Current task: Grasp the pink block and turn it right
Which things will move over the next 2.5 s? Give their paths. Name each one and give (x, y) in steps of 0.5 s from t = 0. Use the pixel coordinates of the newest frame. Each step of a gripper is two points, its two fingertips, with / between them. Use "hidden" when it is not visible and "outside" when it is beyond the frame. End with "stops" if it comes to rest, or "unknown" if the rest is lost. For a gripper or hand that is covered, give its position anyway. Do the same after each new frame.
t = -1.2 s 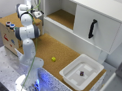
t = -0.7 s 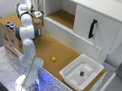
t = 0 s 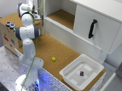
gripper: (31, 22)/(29, 22) (33, 22)/(30, 22) (31, 22)/(29, 21) (31, 22)/(29, 21) (32, 22)/(28, 20) (32, 22)/(27, 20)

